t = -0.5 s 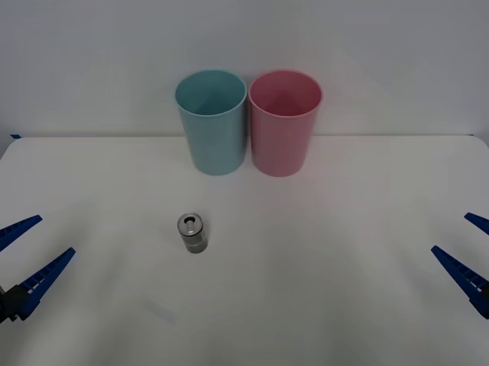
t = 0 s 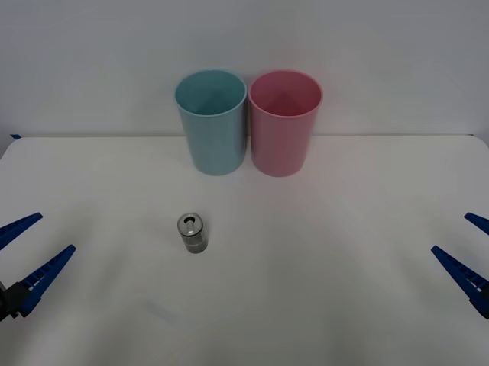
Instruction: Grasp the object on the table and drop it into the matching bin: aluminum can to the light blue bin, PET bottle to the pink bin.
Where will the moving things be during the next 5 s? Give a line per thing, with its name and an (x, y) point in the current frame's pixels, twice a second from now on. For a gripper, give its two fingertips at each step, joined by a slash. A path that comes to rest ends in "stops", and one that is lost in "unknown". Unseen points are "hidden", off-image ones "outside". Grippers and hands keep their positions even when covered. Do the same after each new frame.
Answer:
robot's left gripper: (70, 248)/(39, 218) (75, 262)/(43, 233) (99, 274)/(68, 245) (126, 277)/(95, 247) (151, 270)/(122, 242) (173, 260)/(143, 234) (192, 248)/(164, 223) (211, 238)/(182, 214) (219, 234)/(190, 211) (206, 225)/(200, 219) (203, 222)/(200, 220)

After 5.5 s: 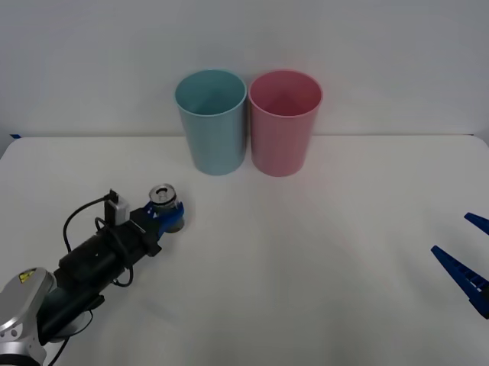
aluminum can: (167, 208) (134, 173) (101, 139) (123, 104) (154, 68) (176, 54) (195, 47) hidden hidden hidden hidden
robot's left gripper: (179, 199)/(176, 198) (145, 163)/(143, 162) (112, 128)/(110, 127) (125, 84)/(122, 84) (166, 53)/(164, 53) (194, 41)/(191, 40) (212, 38)/(209, 37) (226, 41)/(198, 34) (213, 51)/(179, 40) (175, 77)/(142, 63) (127, 121)/(93, 99)

